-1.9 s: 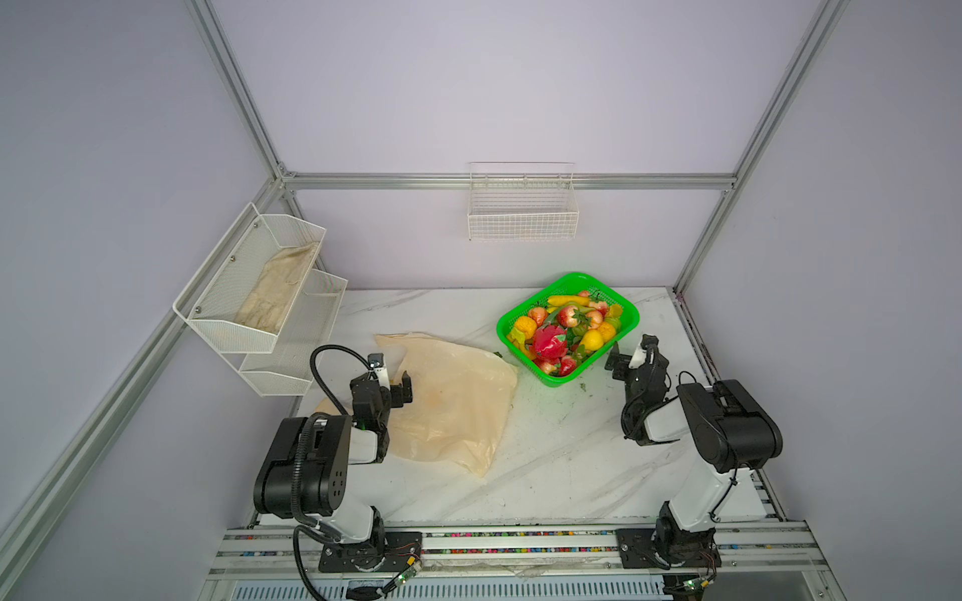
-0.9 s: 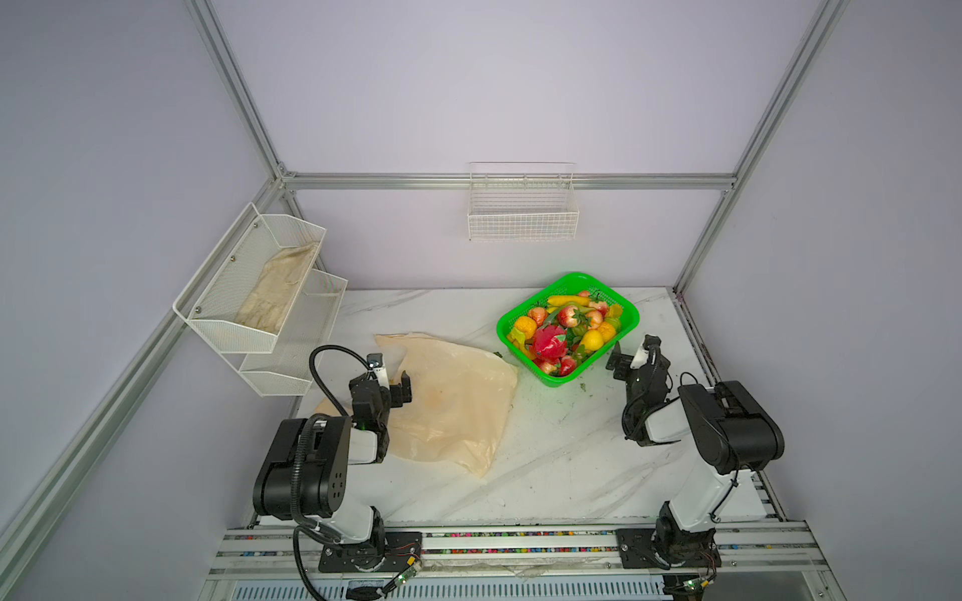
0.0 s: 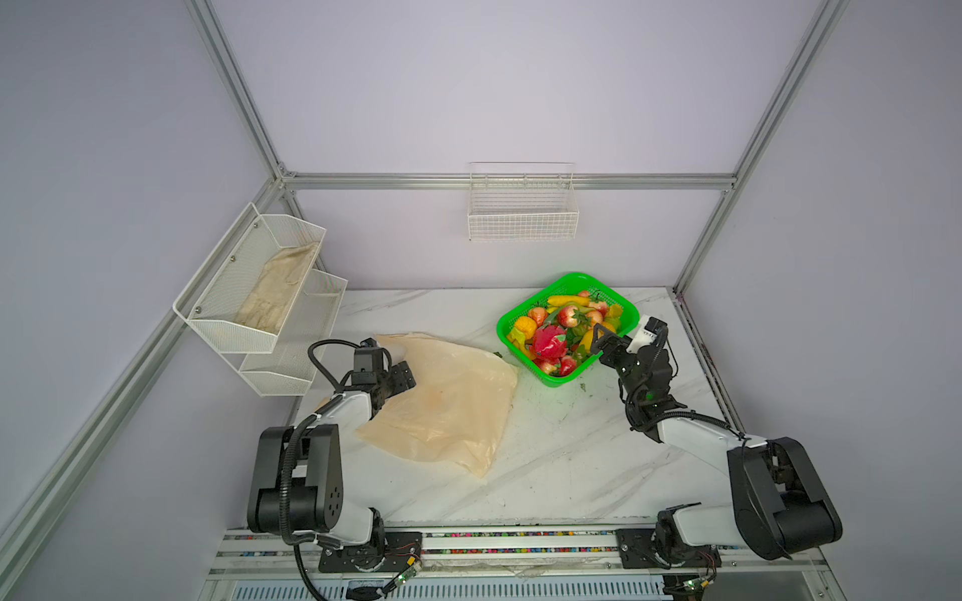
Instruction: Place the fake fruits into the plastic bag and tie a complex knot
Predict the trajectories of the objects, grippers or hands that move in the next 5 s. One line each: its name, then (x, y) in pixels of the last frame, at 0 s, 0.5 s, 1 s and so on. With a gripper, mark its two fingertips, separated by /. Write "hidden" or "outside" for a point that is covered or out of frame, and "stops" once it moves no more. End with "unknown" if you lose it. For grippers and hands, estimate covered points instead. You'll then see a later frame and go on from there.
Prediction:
beige plastic bag with banana print: (434, 400) (432, 397) (412, 350) (397, 307) (440, 317) (430, 358) (428, 371) (428, 371) (429, 371) (439, 365) (441, 364)
robot's left gripper: (383, 384)/(410, 373) (391, 386)/(407, 380) (398, 365)/(398, 365) (404, 253)/(405, 253) (476, 328)/(476, 328) (465, 374)/(476, 384) (452, 360)/(480, 373) (432, 344)/(464, 358) (436, 353)/(465, 370) (451, 351)/(475, 375) (460, 352)/(476, 371)
robot's right gripper: (598, 325)/(624, 336) (597, 326)/(621, 337) (595, 329)/(621, 341) (610, 307)/(639, 318) (615, 306)/(647, 318) (609, 309)/(640, 320) (583, 328)/(613, 334) (507, 384)/(535, 376) (506, 397)/(515, 395) (512, 381)/(513, 380) (511, 379)/(512, 379)

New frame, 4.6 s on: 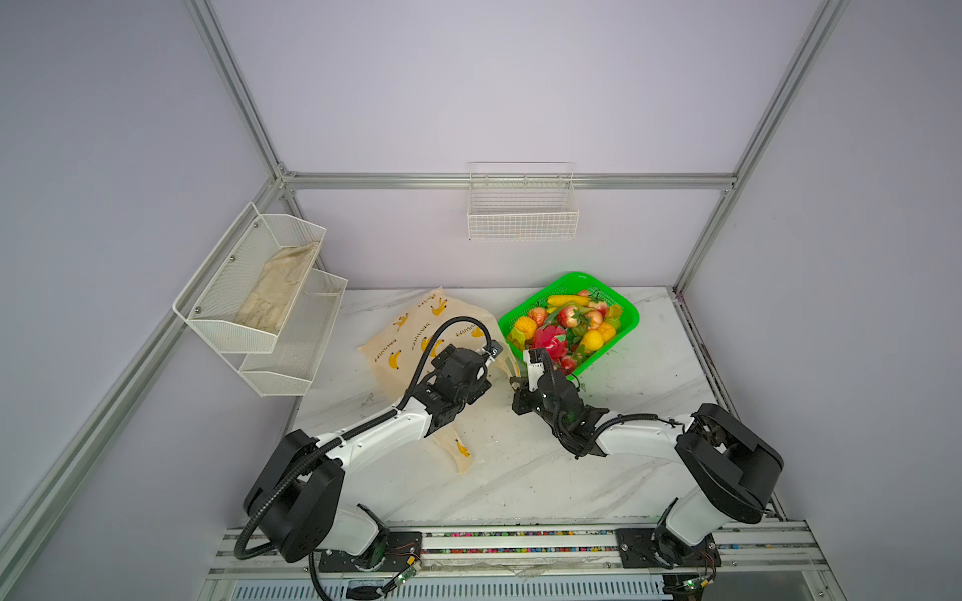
beige plastic bag with banana print: (440, 364) (442, 364) (434, 369) (424, 376) (427, 380) stops
red and cream fake apple: (568, 317) (568, 317) (568, 317) (568, 317) hidden (568, 317) hidden hidden hidden (562, 305) (492, 386)
robot's left gripper: (454, 349)/(477, 375) (461, 352)/(473, 367) (467, 357)/(468, 357) (444, 359)/(445, 359) (451, 364)/(452, 364) (454, 365)/(455, 365) stops
robot's right gripper: (511, 379)/(512, 379) (512, 379)/(513, 378) (514, 371)/(516, 371) (506, 354)/(528, 345) (545, 326)/(575, 321) (563, 303)/(591, 302) (555, 309)/(580, 305) (559, 317)/(576, 314) (559, 306)/(575, 303) (559, 304)/(575, 301) (485, 396)/(495, 382)

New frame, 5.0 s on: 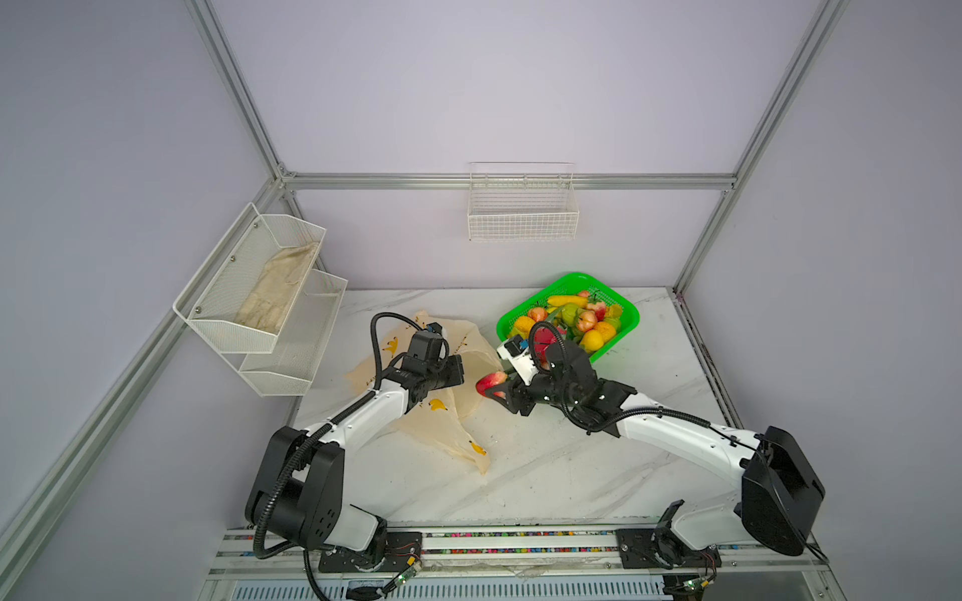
beige plastic bag with banana print: (431, 385) (454, 385) (458, 394) (466, 387) (458, 385) (446, 385) stops
orange-pink fake peach: (586, 320) (586, 320) (586, 320) (586, 320) (586, 320) hidden hidden hidden hidden hidden (493, 366)
robot's left gripper: (459, 369)/(459, 369) (469, 364)/(470, 363) (484, 368)/(485, 367) (495, 361)/(496, 361) (472, 349)/(472, 349) (463, 354)/(463, 354) stops
robot's right gripper: (487, 390)/(498, 377) (495, 386)/(509, 375) (493, 385)/(507, 375) (474, 381)/(491, 372) (482, 378)/(501, 364) (533, 339)/(553, 328) (573, 304)/(607, 303) (571, 317)/(600, 313) (573, 318)/(593, 314) (543, 316)/(562, 309) (474, 382)/(486, 366)

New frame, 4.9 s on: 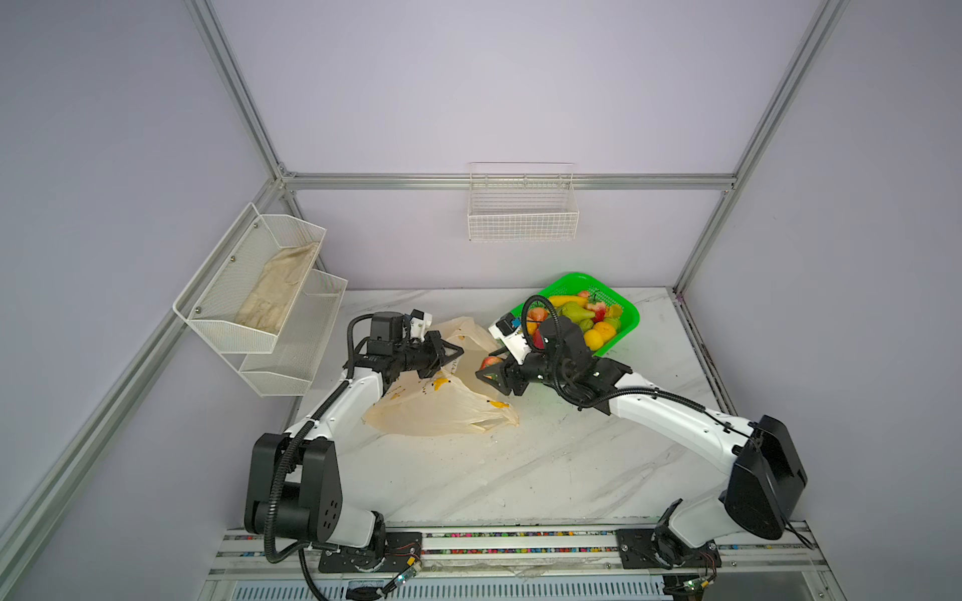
beige plastic bag with banana print: (446, 383) (451, 383) (461, 381) (462, 381) (463, 382) (465, 383) (468, 380) (462, 378) (452, 376) stops
orange-pink fake peach: (491, 365) (500, 371) (498, 389) (487, 402) (482, 401) hidden hidden hidden hidden hidden hidden
robot's left gripper: (462, 351)/(463, 351) (470, 354)/(471, 354) (482, 353)/(482, 352) (483, 352)/(484, 352) (483, 352)/(484, 351) (483, 352)/(484, 351) (486, 343)/(486, 343) (479, 341)/(479, 341) (458, 337)/(459, 336) stops
robot's right gripper: (477, 374)/(489, 358) (488, 372)/(505, 359) (485, 400)/(497, 384) (470, 418)/(479, 399) (468, 411)/(479, 391) (481, 394)/(498, 383) (467, 380)/(487, 378) (481, 373)/(499, 367) (534, 343)/(557, 334) (555, 317)/(582, 315) (531, 323)/(554, 315)

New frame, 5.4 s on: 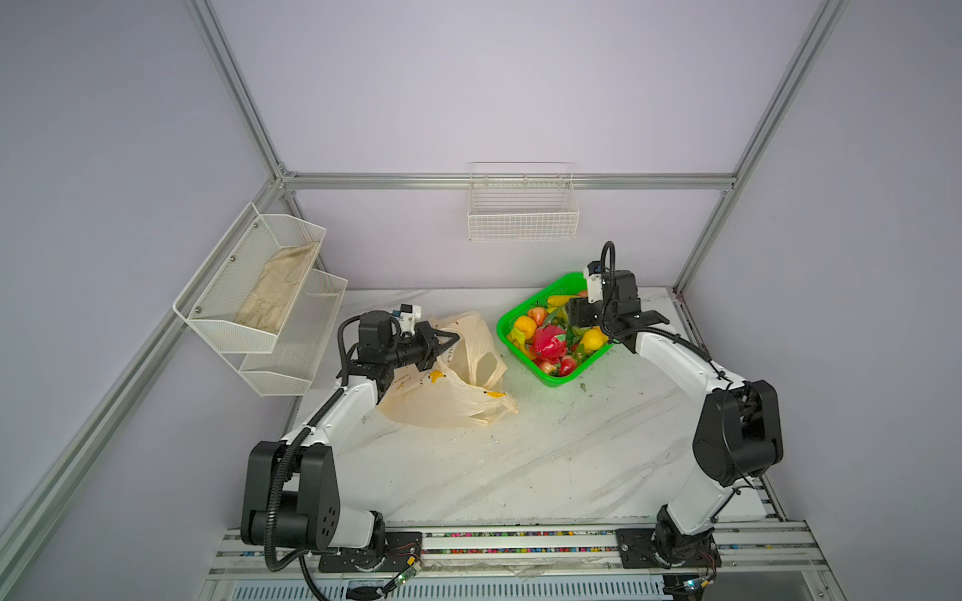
beige plastic bag with banana print: (449, 376) (449, 376) (449, 376) (449, 376) (449, 376) (449, 376) (449, 376) (454, 376) (465, 375) stops
green fake pear: (577, 313) (577, 313) hidden hidden hidden hidden (483, 380) (475, 385) (485, 374) (486, 377) (477, 375)
robot's left gripper: (458, 337)/(458, 337) (458, 337)/(458, 337) (457, 337)/(457, 336) (456, 337)/(456, 336) (456, 337)/(456, 336) (456, 337)/(456, 336) (457, 337)/(457, 336) (468, 338)/(469, 338) (489, 350)/(489, 349) (491, 346)/(492, 345) (484, 342)/(485, 341)
robot's right gripper: (565, 306)/(589, 304) (573, 316)/(602, 308) (562, 312)/(586, 298) (561, 318)/(582, 303) (562, 316)/(579, 304) (528, 311)/(546, 300) (472, 398)/(482, 386) (458, 393)/(470, 389) (474, 367)/(488, 369) (478, 357)/(490, 365) (475, 352)/(490, 364)

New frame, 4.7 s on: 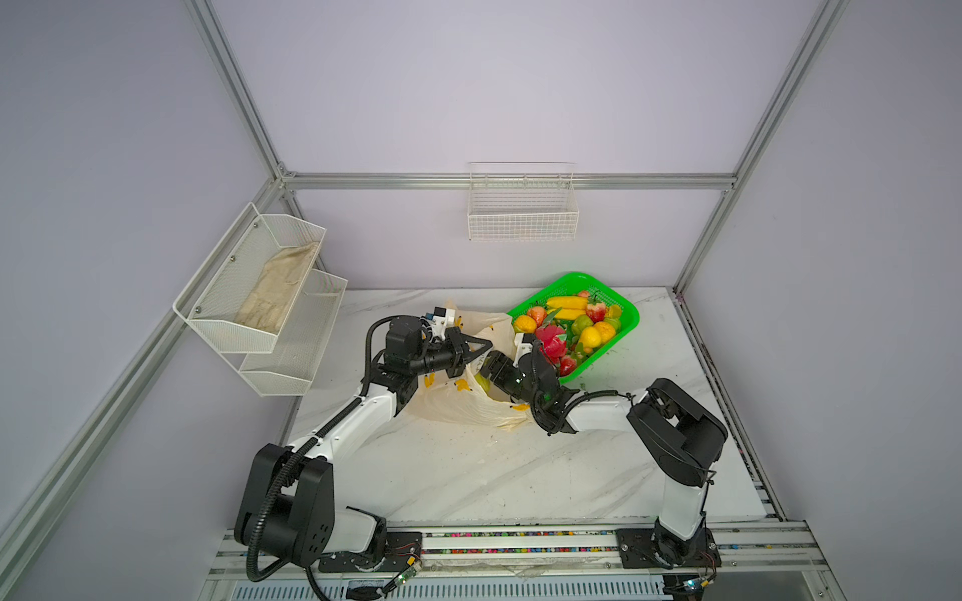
green fake pear: (484, 380) (471, 371) (478, 385) (473, 383) (468, 382) (465, 383) (463, 384) (461, 395) hidden hidden hidden
robot's left gripper: (491, 345)/(491, 344) (473, 339)/(473, 338) (460, 339)/(460, 338) (457, 339)/(457, 338) (448, 340)/(448, 339) (448, 341)/(448, 340) (448, 341)/(448, 340) (437, 338)/(437, 338) (419, 330)/(420, 330) stops
robot's right gripper: (476, 355)/(490, 366) (476, 354)/(492, 362) (480, 386)/(496, 379) (489, 405)/(496, 388) (508, 403)/(519, 389) (500, 430)/(510, 421) (493, 414)/(494, 413) (494, 374)/(494, 374) (536, 347)/(549, 344) (585, 314)/(616, 316) (580, 333)/(606, 332)

